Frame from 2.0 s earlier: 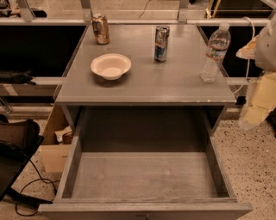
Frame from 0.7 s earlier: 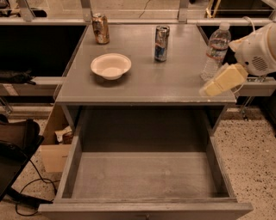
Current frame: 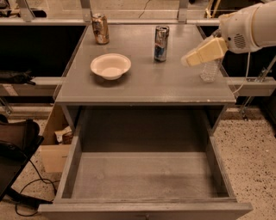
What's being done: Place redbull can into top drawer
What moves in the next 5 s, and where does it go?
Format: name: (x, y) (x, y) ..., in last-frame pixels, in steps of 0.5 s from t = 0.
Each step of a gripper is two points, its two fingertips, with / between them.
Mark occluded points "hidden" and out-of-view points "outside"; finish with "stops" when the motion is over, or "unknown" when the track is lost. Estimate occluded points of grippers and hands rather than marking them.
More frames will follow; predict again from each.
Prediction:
robot gripper with yellow fingers: (184, 62)/(186, 58) (176, 57)/(180, 53) (169, 52)/(173, 48) (159, 49)/(163, 44) (144, 49)/(149, 44) (141, 44)/(145, 39) (139, 39)/(143, 34) (140, 38)/(145, 33) (143, 38)/(148, 33) (148, 39)/(153, 33) (152, 39)/(157, 34)

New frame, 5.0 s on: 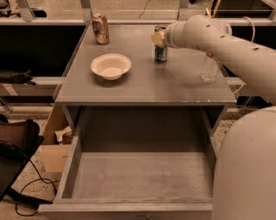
blue and silver Red Bull can: (162, 43) (164, 41) (166, 39) (176, 46) (203, 72) (212, 102) (215, 115) (199, 127) (183, 139) (171, 150) (167, 153)
robot gripper with yellow fingers: (152, 39)/(157, 34) (154, 37)/(158, 31) (155, 34)/(160, 28) (165, 42)/(170, 35) (192, 71)/(199, 61) (202, 102)/(209, 92) (207, 115)/(211, 105) (191, 128)/(195, 116) (175, 141)/(179, 128) (164, 153)/(167, 139) (161, 157)/(163, 141)

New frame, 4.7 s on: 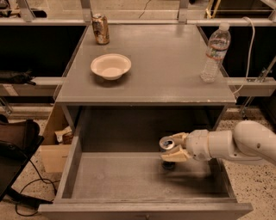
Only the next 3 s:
robot gripper with yellow fingers: (162, 157)/(164, 141) (160, 157)/(163, 141) (159, 157)/(162, 141) (160, 160)/(164, 137) (161, 173)/(169, 128) (164, 172)/(168, 123) (167, 171)/(167, 118)

